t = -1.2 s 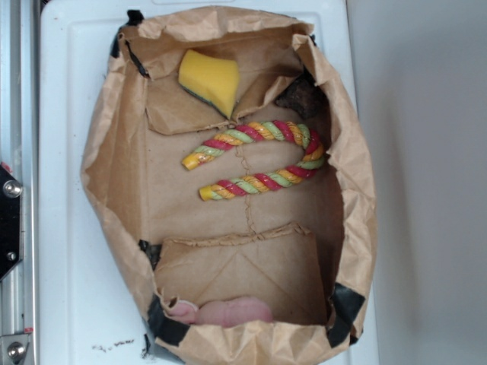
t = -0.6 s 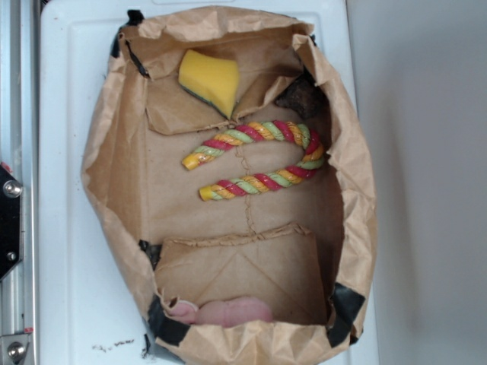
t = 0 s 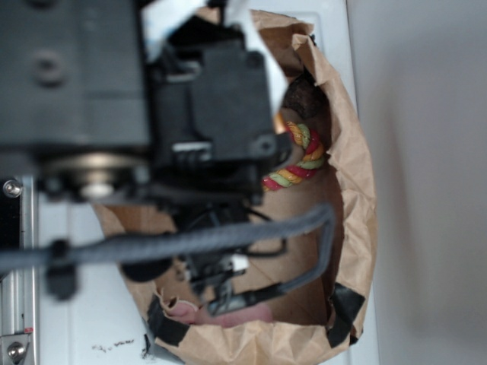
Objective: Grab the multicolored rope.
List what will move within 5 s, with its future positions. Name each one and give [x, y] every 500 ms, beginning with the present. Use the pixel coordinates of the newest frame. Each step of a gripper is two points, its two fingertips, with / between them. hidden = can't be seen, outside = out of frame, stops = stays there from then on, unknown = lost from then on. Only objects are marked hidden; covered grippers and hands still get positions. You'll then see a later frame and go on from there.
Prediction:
black robot gripper: [222, 269]/[199, 118] [236, 245]/[218, 125] [228, 249]/[210, 135] [247, 251]/[227, 138] [275, 243]/[256, 135] [281, 240]/[263, 133] [281, 240]/[263, 133] [293, 232]/[279, 132] [295, 233]/[282, 136] [298, 231]/[285, 142] [301, 213]/[292, 162]

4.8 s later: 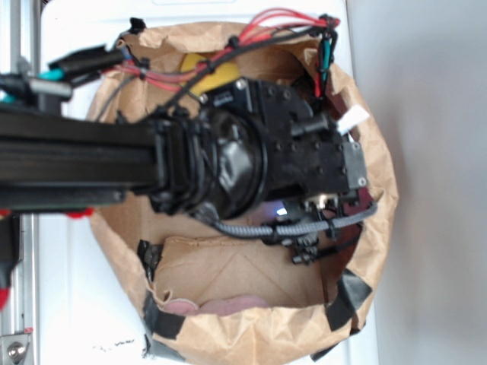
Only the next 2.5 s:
multicolored twisted rope: hidden [260, 176] [260, 176] [250, 173] [246, 156] [231, 141]
black robot gripper: [301, 222]/[290, 156] [301, 199]/[296, 172] [301, 194]/[298, 176] [275, 196]/[271, 176] [272, 180]/[269, 158] [263, 168]/[259, 140]

